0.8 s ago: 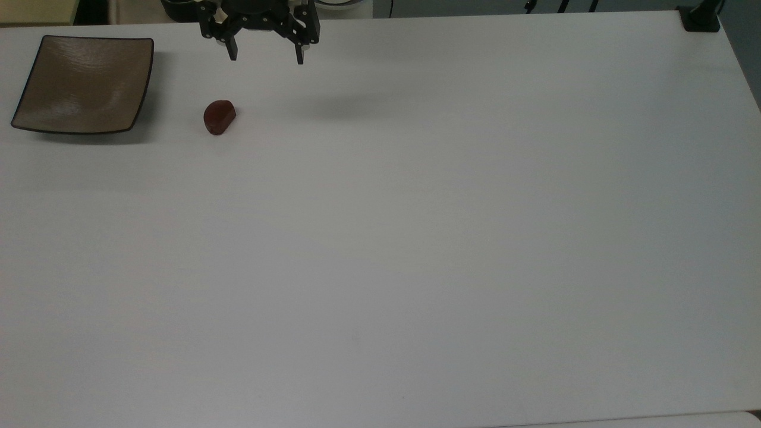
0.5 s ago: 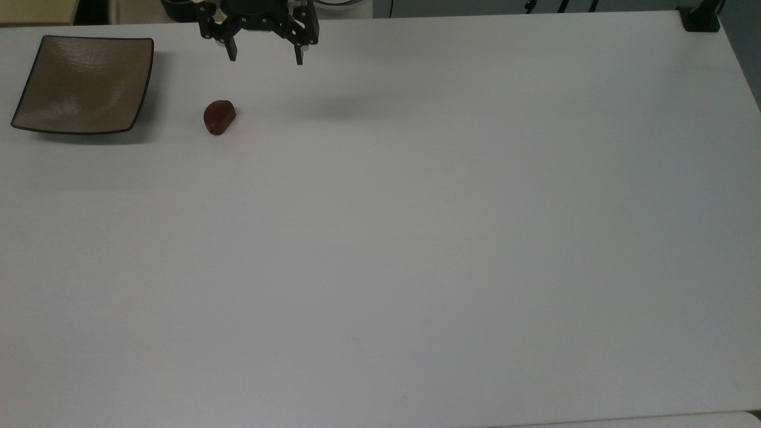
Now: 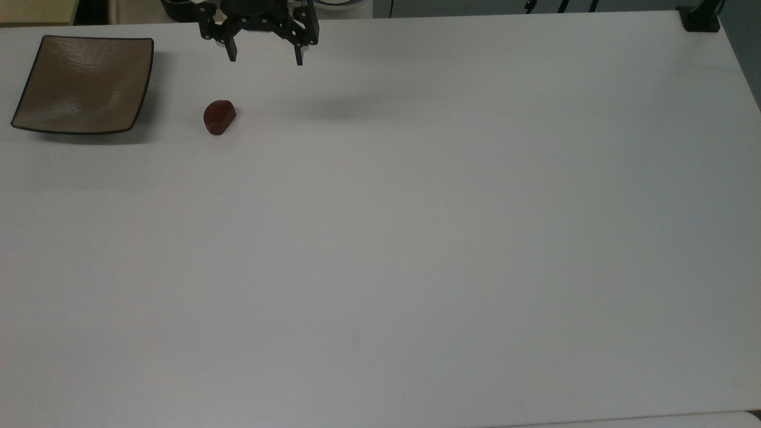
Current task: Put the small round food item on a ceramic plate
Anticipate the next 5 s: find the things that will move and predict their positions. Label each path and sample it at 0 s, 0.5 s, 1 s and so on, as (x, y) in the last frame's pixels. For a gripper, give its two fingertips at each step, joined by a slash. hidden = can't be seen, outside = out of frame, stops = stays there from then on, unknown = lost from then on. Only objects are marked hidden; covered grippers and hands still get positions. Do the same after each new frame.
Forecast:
small round reddish-brown food item: (219, 117) (219, 117) (219, 117) (219, 117) (219, 117) (219, 117) (218, 117) (204, 110) (160, 87) (102, 62) (96, 89)
gripper: (236, 57)/(297, 61) (235, 57)/(296, 61) (229, 59)/(290, 64) (188, 69)/(246, 78) (165, 87)/(218, 96) (188, 107)/(236, 115) (204, 115)/(236, 120) (208, 118)/(216, 119) (159, 87)/(168, 88) (98, 65)/(120, 67) (75, 63)/(129, 68)

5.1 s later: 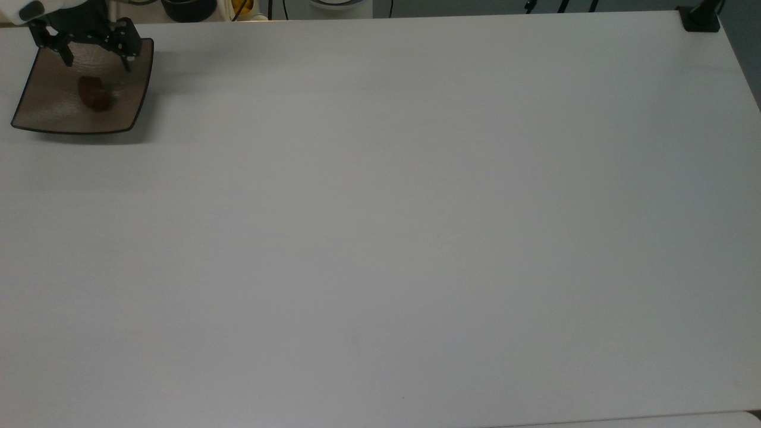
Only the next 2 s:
gripper: (72, 61)/(127, 67) (101, 24)/(161, 30) (195, 19)/(257, 31) (259, 34)/(320, 42) (251, 41)/(314, 49)

